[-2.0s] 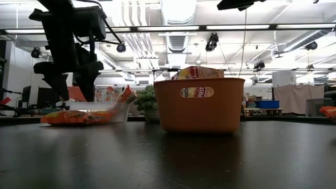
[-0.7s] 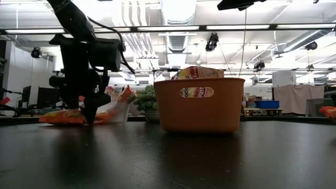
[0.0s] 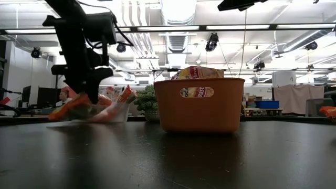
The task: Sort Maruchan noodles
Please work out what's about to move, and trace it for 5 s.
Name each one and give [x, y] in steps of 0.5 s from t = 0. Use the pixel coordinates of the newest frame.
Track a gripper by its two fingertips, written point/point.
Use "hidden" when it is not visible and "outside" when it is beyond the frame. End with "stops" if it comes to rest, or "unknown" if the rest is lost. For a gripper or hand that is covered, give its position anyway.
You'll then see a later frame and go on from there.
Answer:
orange noodle packet: [80, 108] [88, 96] [96, 84] [99, 83] [99, 91] [100, 99] [99, 102] [98, 105] stops
left gripper: [83, 101]/[95, 104] [88, 92]/[98, 94] [93, 82]/[102, 84] [97, 79]/[104, 81] [100, 81]/[105, 82] [102, 82]/[106, 83] [99, 87]/[102, 89] [94, 94]/[97, 95] [90, 101]/[92, 101] [98, 90]/[101, 91] [119, 57]/[123, 57]
right gripper: [217, 7]/[219, 11] [218, 7]/[220, 11] [218, 8]/[220, 12] [218, 8]/[220, 12] [218, 9]/[220, 13] [218, 9]/[220, 14] [218, 9]/[220, 13] [218, 9]/[220, 13] [218, 9]/[220, 13] [220, 13]/[223, 16] [262, 46]/[267, 49]

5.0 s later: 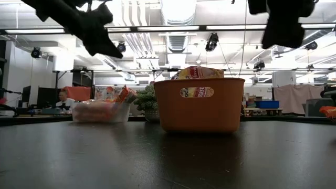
left gripper: [119, 57]/[123, 57] [63, 63]/[67, 65] [19, 68]/[22, 71] outside outside outside [106, 100]/[109, 102] [110, 98]/[113, 99] [88, 102]/[92, 104] [66, 107]/[71, 109] [50, 112]/[58, 113]
right gripper: [262, 46]/[267, 49] [246, 21]/[250, 24] [233, 2]/[237, 4] outside outside outside outside outside outside outside outside

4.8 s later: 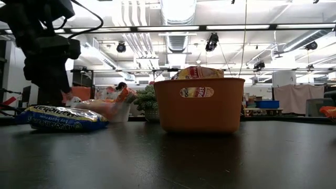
blue and yellow noodle packet: [62, 119] [62, 119] [64, 119] [65, 119] [77, 115] [94, 109] [99, 106] [105, 101] [108, 99] [109, 100] [107, 109]
left gripper: [52, 110]/[59, 112] [46, 115]/[57, 114] [45, 115]/[56, 114] [45, 115]/[55, 114] [63, 108]/[70, 107] [87, 97]/[92, 96] [97, 90]/[100, 88] [104, 82]/[107, 81] [107, 79]/[110, 77] [109, 81]/[113, 79] [103, 90]/[107, 88]
right gripper: outside [208, 1]/[210, 4] [208, 1]/[210, 4] [207, 1]/[210, 5] [207, 2]/[209, 5] [202, 7]/[204, 10] [172, 32]/[176, 36] [148, 55]/[153, 60] [129, 67]/[135, 74] [113, 78]/[121, 85] [115, 80]/[121, 89]

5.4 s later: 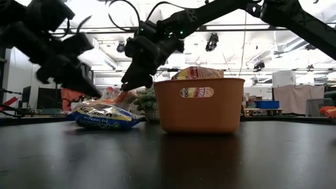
blue and yellow noodle packet: [105, 117] [95, 117] [91, 117] [90, 118] [90, 118] [91, 118] [91, 118] [90, 117] stops
left gripper: [97, 98]/[101, 97] [70, 119]/[74, 118] [67, 118]/[71, 117] [64, 103]/[68, 102] [61, 101]/[66, 99] [60, 111]/[65, 109] [58, 121]/[64, 119] [63, 122]/[69, 121] [69, 124]/[74, 122] [69, 124]/[74, 122] [72, 108]/[76, 107]
right gripper: [121, 81]/[124, 91] [125, 90]/[129, 99] [136, 88]/[139, 97] [127, 84]/[131, 94] [115, 86]/[121, 97] [113, 89]/[122, 101] [110, 91]/[122, 106] [107, 96]/[120, 112] [104, 101]/[118, 118] [99, 100]/[117, 111] [100, 100]/[114, 106]

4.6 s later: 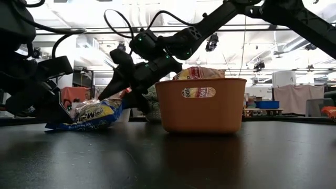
blue and yellow noodle packet: [88, 115] [88, 115] [94, 107] [116, 81] [157, 67] [186, 67] hidden [223, 105] [225, 108] [227, 112] [246, 115]
left gripper: [69, 124]/[74, 122] [72, 104]/[76, 103] [74, 75]/[82, 73] [79, 58]/[85, 54] [83, 56]/[87, 52] [85, 56]/[88, 52] [87, 54]/[89, 50] stops
right gripper: [98, 99]/[117, 110] [100, 101]/[113, 104] [103, 90]/[113, 90] [120, 62]/[129, 63] [156, 49]/[163, 51] [185, 57]/[192, 59] [198, 74]/[204, 76] [214, 82]/[221, 84] [222, 91]/[231, 93] [228, 99]/[240, 101] [245, 106]/[262, 103]

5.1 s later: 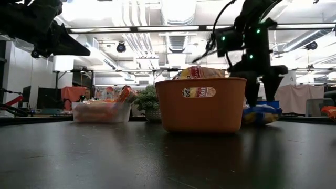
blue and yellow noodle packet: [255, 115] [256, 115] [261, 115] [247, 96] [234, 77] [216, 58] [185, 36] [166, 26] [166, 29] [166, 27] [161, 25]
left gripper: [89, 56]/[91, 53] [89, 57]/[92, 55] [89, 57]/[92, 55] [91, 51]/[94, 48] [93, 46]/[96, 42] [97, 37]/[100, 33] [109, 14]/[114, 12] [127, 7]/[131, 4] [147, 17]/[147, 11] [156, 17]/[153, 13] [152, 16]/[149, 13]
right gripper: [251, 108]/[271, 102] [245, 110]/[264, 108] [254, 118]/[270, 114] [246, 95]/[259, 93] [238, 72]/[247, 72] [226, 50]/[232, 51] [202, 29]/[205, 33] [187, 17]/[189, 23] [187, 16]/[190, 23] [188, 13]/[190, 23] [186, 12]/[187, 27]

